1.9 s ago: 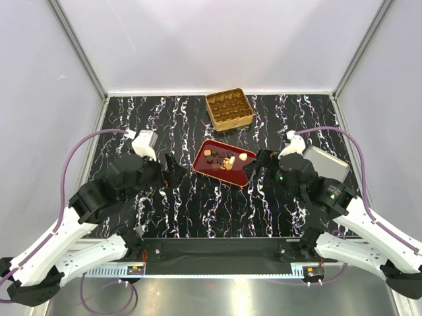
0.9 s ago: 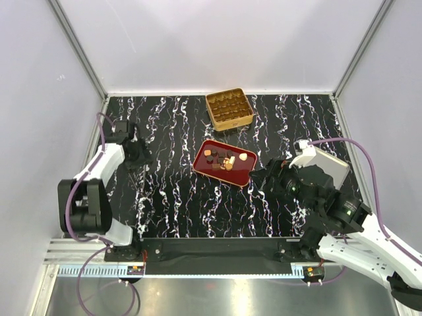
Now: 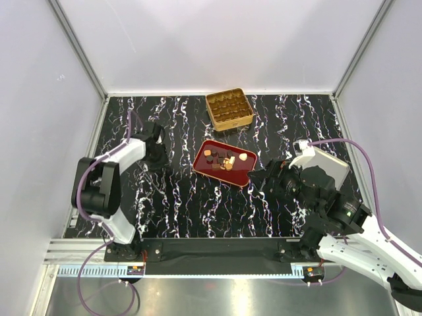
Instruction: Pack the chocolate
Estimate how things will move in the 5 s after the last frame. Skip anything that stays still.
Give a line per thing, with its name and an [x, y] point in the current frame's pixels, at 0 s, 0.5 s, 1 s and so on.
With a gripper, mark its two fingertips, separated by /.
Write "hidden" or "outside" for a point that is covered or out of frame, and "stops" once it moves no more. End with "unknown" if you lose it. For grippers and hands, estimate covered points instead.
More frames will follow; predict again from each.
metal tongs: [150, 178] [160, 174] [160, 173] [160, 172] [161, 169] [159, 160] [157, 148] [170, 154] [196, 160] [211, 168] [213, 170]
robot's left gripper: [160, 172]/[167, 169] [142, 185]/[162, 175] [146, 182]/[165, 172] [145, 178]/[164, 168] [146, 179]/[165, 170] [148, 174]/[163, 167] [149, 152]/[161, 149] [163, 158]/[174, 158] [191, 162]/[200, 165] [204, 171]/[211, 175] [204, 172]/[212, 176]
robot's right gripper: [248, 173]/[268, 172] [248, 174]/[267, 172] [249, 175]/[268, 172] [248, 175]/[268, 172] [250, 174]/[270, 170] [250, 174]/[270, 170] [250, 173]/[271, 169] [251, 171]/[272, 169] [252, 169]/[275, 168] stops

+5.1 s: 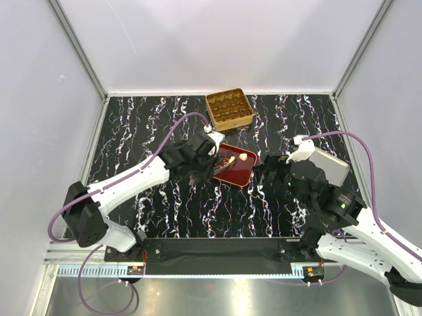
metal tongs: [213, 170] [212, 172] [212, 174] [211, 175] [210, 176] [215, 152] [199, 104] [199, 96] [203, 102] [204, 108] [203, 126]
round caramel chocolate: [228, 167] [228, 167] [228, 167] [228, 167] [228, 167] [231, 140] [209, 90] [208, 83] [211, 92] [212, 100] [212, 101]
robot's left gripper: [204, 173]/[212, 177] [203, 176]/[211, 180] [202, 177]/[210, 181] [202, 177]/[209, 181] [201, 179]/[208, 183] [207, 159]/[213, 162] [194, 107]/[200, 108] [194, 100]/[200, 101] [198, 105]/[204, 106] [197, 110]/[204, 111] [196, 106]/[204, 108]

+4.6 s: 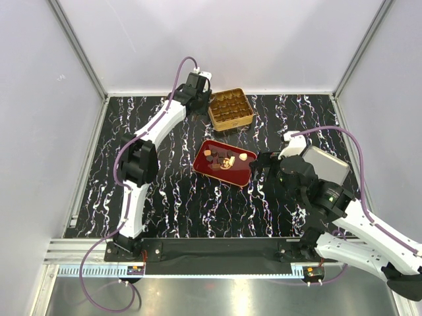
metal tongs: [204, 108] [202, 130] [200, 152] [199, 165] [200, 170] [200, 174] [200, 175] [200, 174] [209, 143] [209, 117] [205, 107]
square brown chocolate: [216, 166] [216, 166] [216, 166] [216, 166] [216, 166] [216, 166] [216, 166] [217, 163] [224, 132] [220, 106] [212, 96]
robot's left gripper: [197, 110]/[204, 111] [195, 104]/[203, 106] [191, 140]/[200, 143] [190, 169]/[197, 172] [191, 176]/[200, 180] [192, 177]/[201, 181] [194, 178]/[201, 181] [192, 179]/[199, 182] [199, 158]/[206, 161] [203, 116]/[210, 118] [198, 109]/[205, 111]
robot's right gripper: [251, 163]/[275, 162] [252, 164]/[275, 162] [260, 166]/[283, 166] [262, 168]/[285, 168] [262, 168]/[285, 168] [264, 167]/[286, 168] [264, 167]/[286, 168] [265, 167]/[287, 168] [265, 167]/[287, 168] [260, 165]/[283, 166] [257, 164]/[280, 164]

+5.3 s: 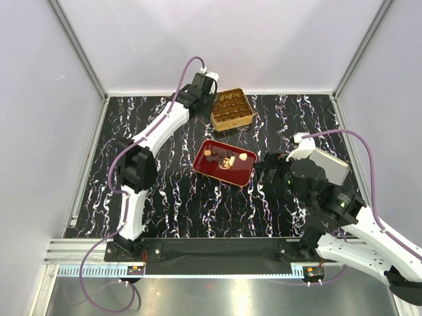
metal tongs: [207, 107] [209, 111] [208, 108] [204, 134] [199, 157] [198, 162] [197, 163] [197, 164] [211, 126] [212, 103] [213, 106]
round dark chocolate: [210, 159] [210, 159] [210, 159] [210, 159] [210, 159] [210, 158] [209, 156] [209, 154] [224, 113] hidden hidden
robot's left gripper: [201, 111]/[207, 112] [199, 115]/[207, 118] [199, 114]/[208, 117] [193, 123]/[202, 126] [192, 162]/[200, 165] [190, 166]/[198, 169] [190, 167]/[198, 171] [191, 168]/[198, 171] [204, 129]/[211, 132] [204, 104]/[210, 106] [208, 107]/[213, 109]
robot's right gripper: [255, 164]/[279, 163] [256, 163]/[280, 163] [257, 162]/[281, 161] [266, 165]/[290, 165] [268, 167]/[291, 167] [266, 167]/[290, 167] [266, 167]/[290, 167] [267, 167]/[290, 167] [266, 166]/[289, 166] [262, 164]/[285, 164] [260, 165]/[283, 165]

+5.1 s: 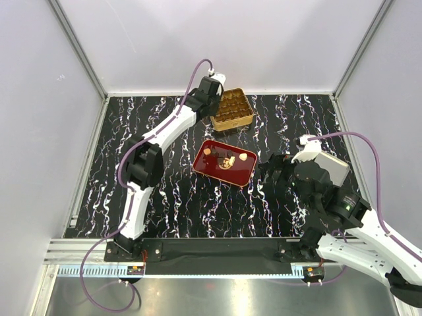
metal tongs: [213, 107] [214, 109] [212, 106] [210, 101] [221, 149] [220, 165] [217, 168] [217, 171] [218, 169] [219, 146] [218, 99]
rectangular white chocolate: [231, 160] [231, 160] [231, 160] [231, 160] [231, 160] [231, 160] [231, 160] [231, 160] [232, 157] [231, 133] [229, 84]
robot's left gripper: [207, 107]/[212, 109] [206, 109]/[214, 112] [205, 105]/[214, 108] [201, 114]/[210, 116] [218, 162]/[226, 167] [212, 165]/[220, 169] [209, 170]/[216, 174] [210, 172]/[218, 176] [211, 175]/[216, 177] [215, 149]/[221, 151] [213, 107]/[219, 109]
robot's right gripper: [260, 165]/[283, 165] [259, 165]/[282, 165] [261, 164]/[285, 163] [269, 166]/[293, 167] [274, 169]/[298, 170] [273, 169]/[298, 171] [273, 169]/[297, 171] [273, 169]/[297, 171] [273, 169]/[297, 170] [272, 168]/[296, 169] [265, 164]/[289, 165]

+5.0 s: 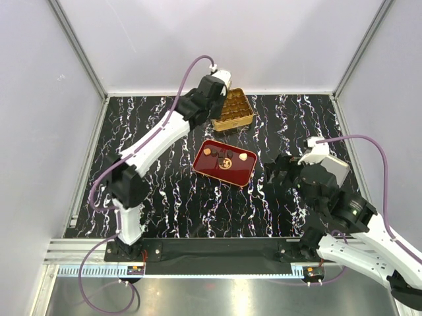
metal tongs: [218, 99] [229, 97] [227, 98] [229, 103] [228, 103] [229, 101] [218, 106] [208, 140] [205, 168] [208, 171] [209, 173]
rectangular white chocolate: [228, 84] [240, 85] [237, 86] [239, 91] [238, 92] [238, 96] stops
robot's left gripper: [212, 108]/[218, 110] [224, 106]/[229, 108] [221, 106]/[226, 107] [223, 107]/[228, 109] [221, 107]/[227, 109] [221, 106]/[228, 108] [208, 87]/[216, 88] [208, 162]/[215, 165] [198, 171]/[206, 174] [200, 173]/[208, 176] [201, 175]/[210, 179]
robot's right gripper: [266, 164]/[290, 165] [256, 160]/[280, 160] [254, 160]/[279, 159] [254, 158]/[279, 158] [255, 158]/[279, 158] [255, 158]/[280, 157] [261, 161]/[285, 161] [266, 170]/[290, 170] [271, 178]/[294, 179] stops

